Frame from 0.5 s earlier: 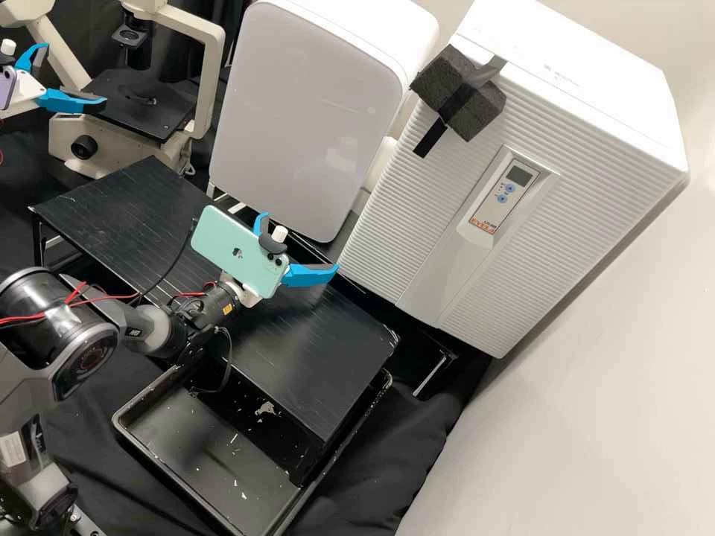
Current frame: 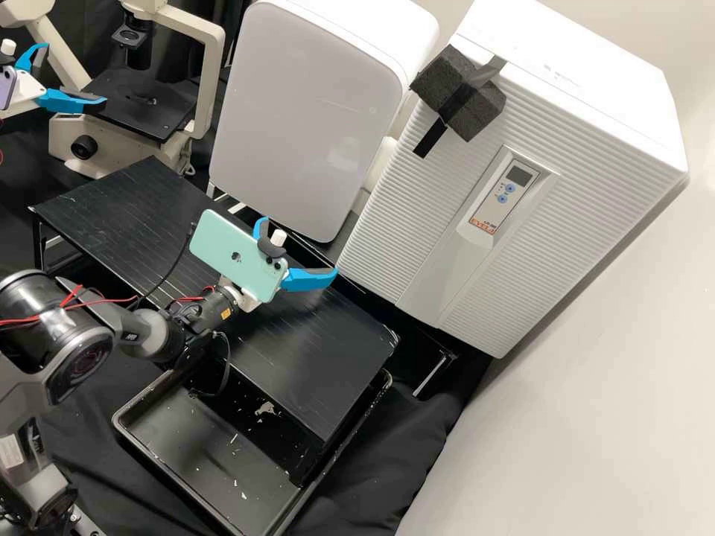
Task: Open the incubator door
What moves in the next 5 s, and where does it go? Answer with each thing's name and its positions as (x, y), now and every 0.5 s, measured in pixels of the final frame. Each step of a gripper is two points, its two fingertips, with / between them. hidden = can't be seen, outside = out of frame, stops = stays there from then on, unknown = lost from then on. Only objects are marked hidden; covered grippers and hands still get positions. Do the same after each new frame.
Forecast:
robot's right gripper: (338, 275)/(265, 219) (371, 275)/(298, 204) (423, 236)/(351, 160) (415, 217)/(349, 137) (414, 221)/(366, 140) (419, 216)/(373, 140) (423, 228)/(380, 151) (422, 204)/(402, 169) (419, 203)/(398, 169) (414, 203)/(392, 171) (412, 205)/(389, 172)

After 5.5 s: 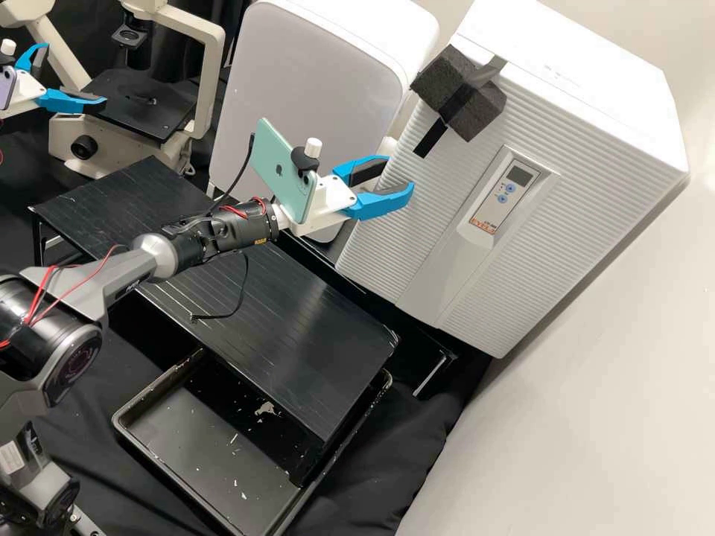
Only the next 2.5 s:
white ribbed incubator door: (492, 210) (492, 210) (490, 222) (507, 265) (535, 300) (530, 297)
robot's right gripper: (410, 204)/(387, 171) (410, 208)/(386, 176) (393, 239)/(373, 199) (359, 300)/(347, 253) (348, 306)/(309, 208) (313, 241)/(230, 163)

